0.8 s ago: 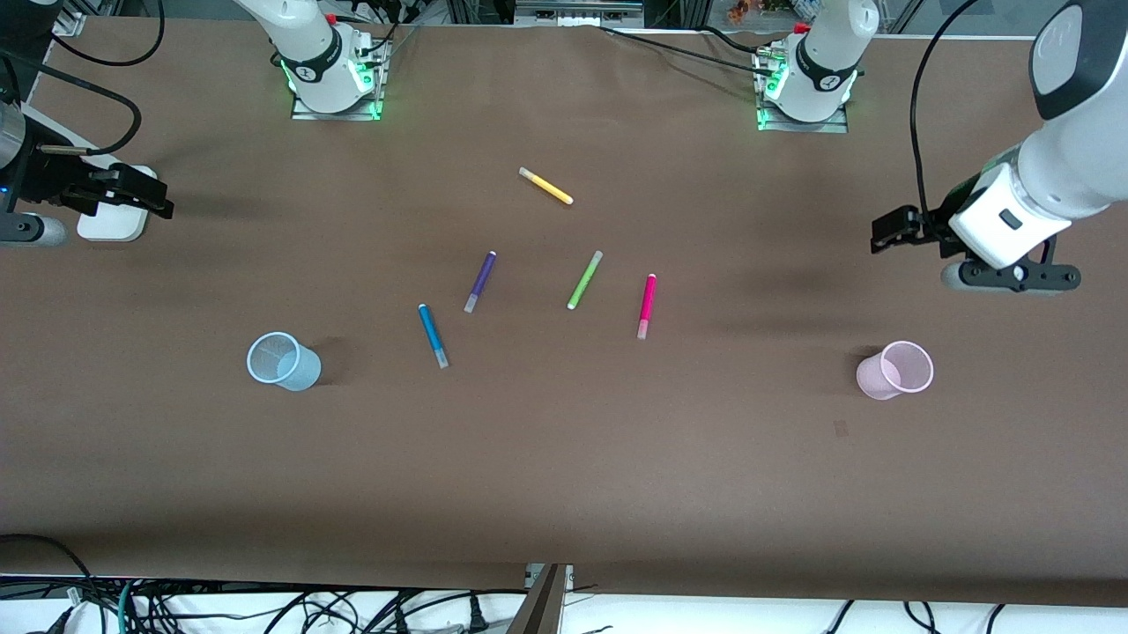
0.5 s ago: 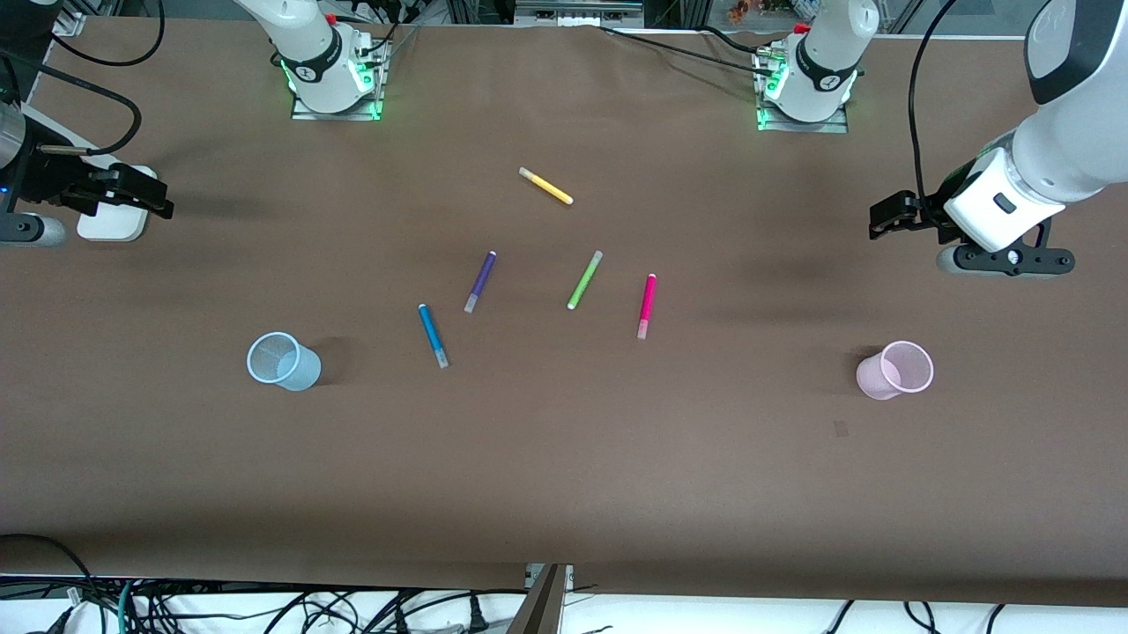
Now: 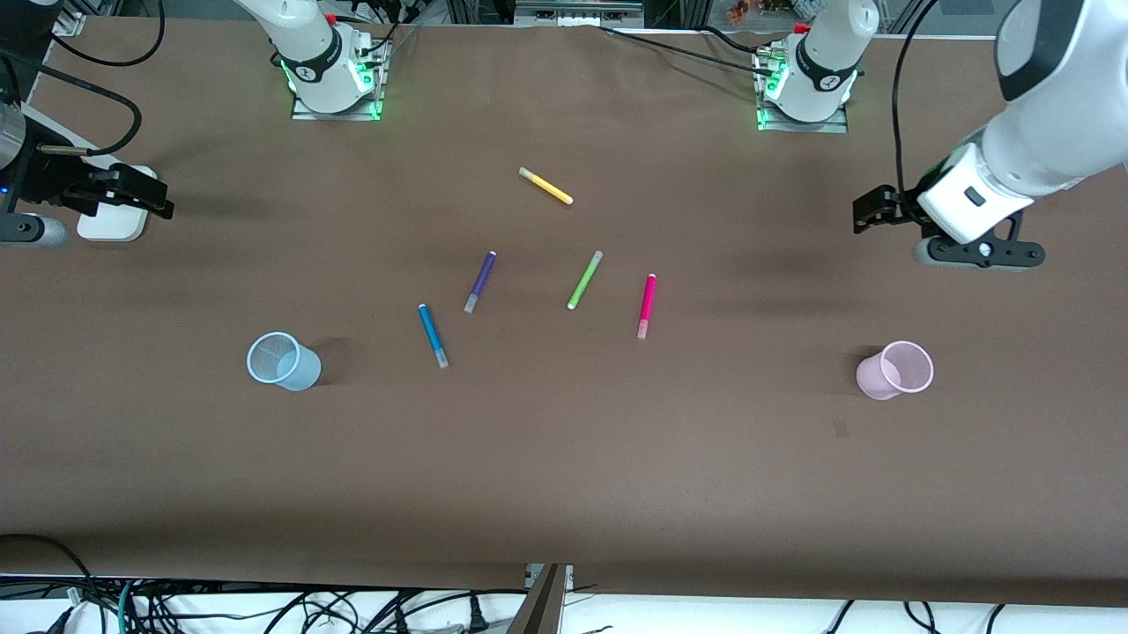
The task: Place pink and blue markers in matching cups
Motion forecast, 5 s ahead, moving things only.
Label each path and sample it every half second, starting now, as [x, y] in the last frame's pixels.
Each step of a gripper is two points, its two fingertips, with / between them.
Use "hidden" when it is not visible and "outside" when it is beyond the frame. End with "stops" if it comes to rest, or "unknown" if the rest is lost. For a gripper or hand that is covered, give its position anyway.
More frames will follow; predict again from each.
blue marker: [432, 335] [432, 335] [432, 335] [432, 335] hidden hidden hidden hidden hidden hidden [304, 362]
robot's left gripper: [856, 227]/[918, 231] [804, 239]/[864, 247] [706, 283]/[758, 291] [654, 311]/[702, 314] [634, 320]/[679, 323] [634, 320]/[675, 325] [639, 320]/[658, 322] [642, 319]/[650, 321] [667, 331]/[676, 332] [755, 335]/[766, 338] [867, 351]/[876, 358]
robot's right gripper: [98, 210]/[167, 213] [170, 254]/[236, 250] [287, 313]/[345, 301] [356, 351]/[407, 337] [389, 372]/[436, 356] [412, 371]/[456, 355] [425, 371]/[450, 362] [431, 377]/[439, 374] [384, 383]/[392, 379] [353, 381]/[359, 372] [321, 365]/[323, 355]

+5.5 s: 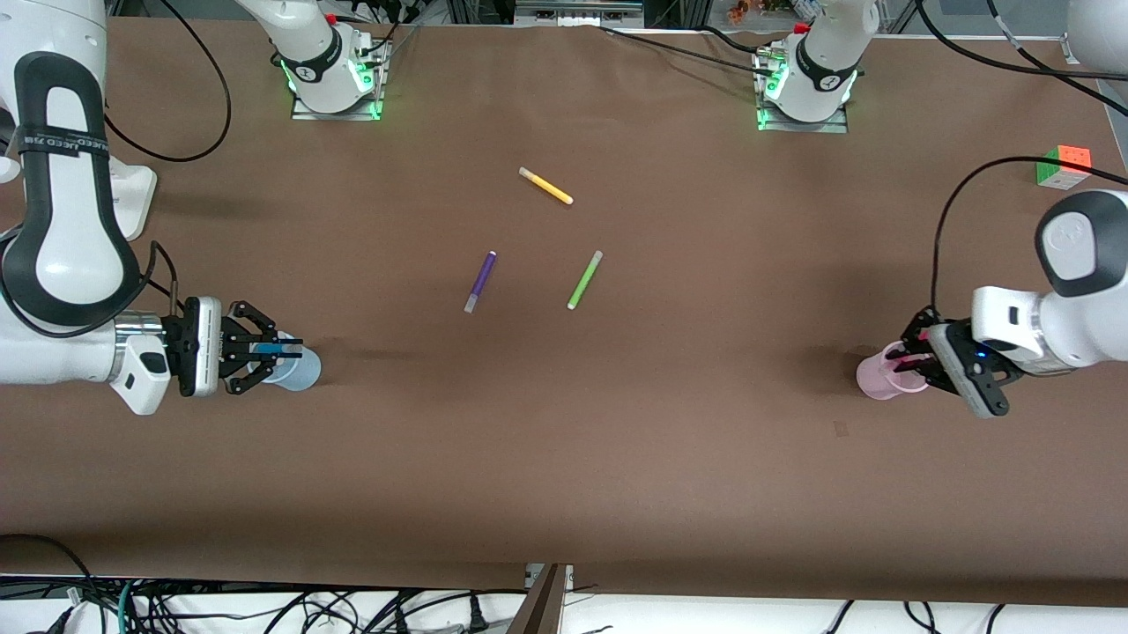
pink marker: [913, 359] [902, 371] [894, 370] stops
robot's left gripper: [893, 358]/[899, 368] [887, 367]/[890, 377] [879, 369]/[882, 378] [893, 367]/[897, 380] [904, 354]/[920, 398] [921, 317]/[964, 362] [889, 248]/[955, 267] [866, 229]/[934, 241] [862, 226]/[933, 237] [883, 210]/[952, 221] [879, 182]/[950, 194]
robot's right gripper: [299, 354]/[300, 344] [299, 347]/[299, 338] [293, 347]/[292, 330] [273, 363]/[280, 311] [242, 355]/[276, 320] [232, 321]/[284, 307] [172, 307]/[232, 297] [112, 275]/[187, 265] [82, 237]/[156, 231] [84, 223]/[154, 222] [87, 222]/[157, 221]

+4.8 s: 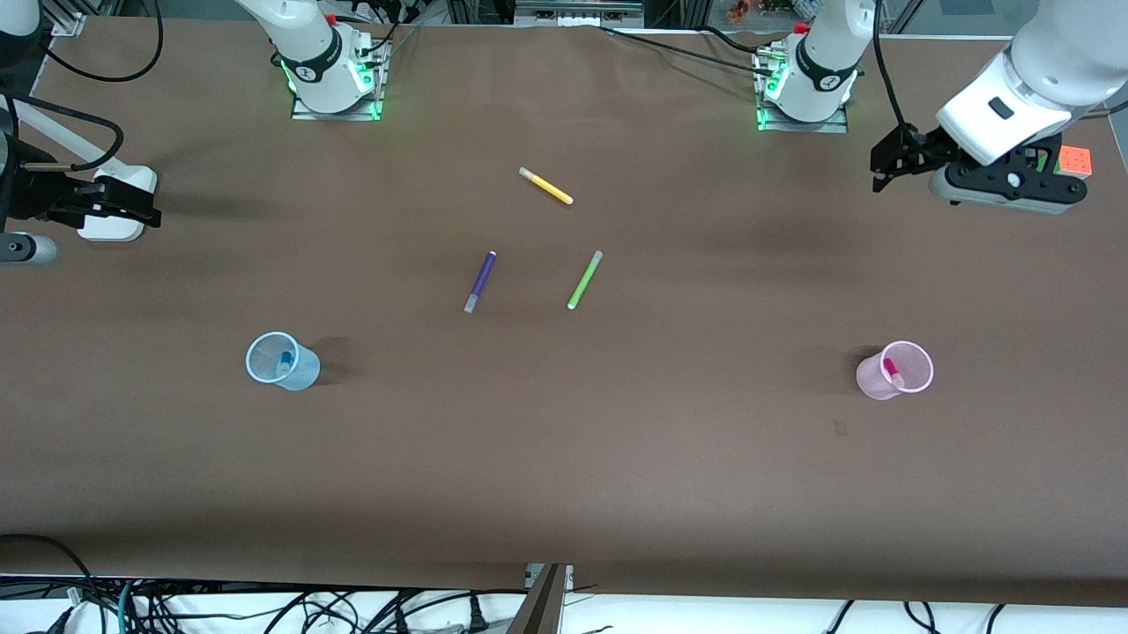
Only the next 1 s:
robot's left gripper: [877, 186]/[948, 197] [878, 193]/[949, 204] [910, 198]/[984, 206]

